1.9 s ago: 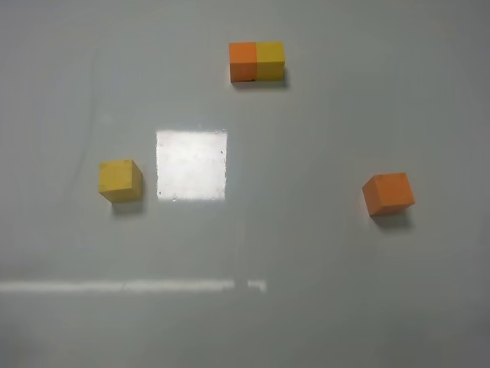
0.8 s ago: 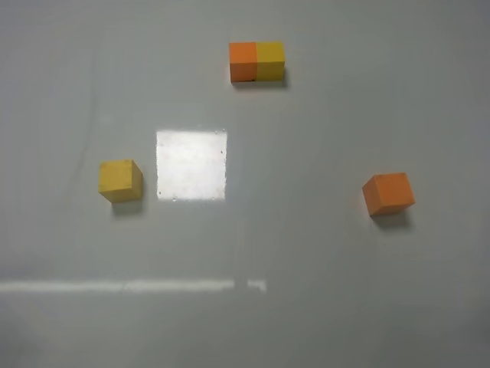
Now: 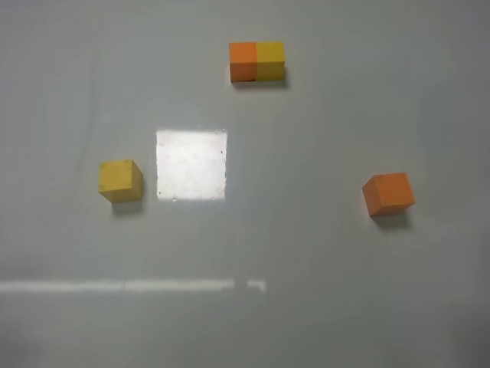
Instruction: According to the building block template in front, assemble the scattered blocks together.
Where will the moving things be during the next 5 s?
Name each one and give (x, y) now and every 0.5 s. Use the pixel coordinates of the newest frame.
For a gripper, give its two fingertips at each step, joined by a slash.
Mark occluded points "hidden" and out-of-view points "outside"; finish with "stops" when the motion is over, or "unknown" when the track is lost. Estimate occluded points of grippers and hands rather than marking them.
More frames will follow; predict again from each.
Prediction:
yellow cube: (120, 181) (120, 181) (120, 181) (120, 181) (121, 182) (121, 183) (123, 184) (130, 185) (212, 154) (313, 115) (404, 129)
black robot gripper: outside (259, 145)/(279, 58) (144, 176)/(147, 109) (125, 202)/(130, 136) (117, 211)/(123, 153) (118, 208)/(123, 161) (120, 205)/(125, 169) (127, 204)/(132, 170) (202, 179)/(205, 140) (293, 148)/(295, 103) (384, 163)/(383, 115)

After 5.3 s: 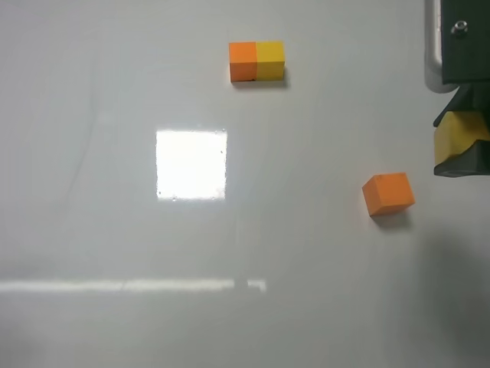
yellow cube: (462, 140) (465, 181) (442, 187) (418, 193) (404, 196) (401, 196) (398, 196) (393, 196) (386, 196) (361, 173) hidden
orange cube: (388, 194) (388, 194) (382, 195) (377, 195) (372, 196) (370, 196) (368, 196) (362, 196) (355, 196) (308, 166) (261, 157)
black robot gripper: (443, 173)/(439, 124) (447, 207)/(445, 165) (426, 212)/(423, 172) (405, 217)/(402, 179) (391, 219)/(388, 182) (385, 219)/(382, 182) (379, 219)/(376, 182) (372, 219)/(370, 182) (365, 219)/(363, 181) (318, 193)/(318, 153) (273, 181)/(273, 144)

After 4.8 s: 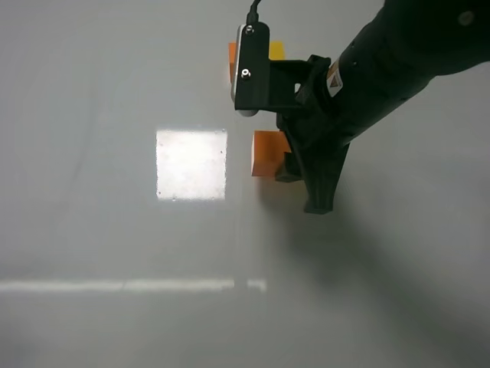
orange cube: (271, 154) (242, 162) (240, 163) stops
black robot gripper: (282, 179)/(282, 142) (255, 183)/(255, 149) (254, 184)/(254, 146) (254, 185)/(253, 143) (319, 158)/(336, 114) (423, 115)/(467, 70) outside outside outside outside outside

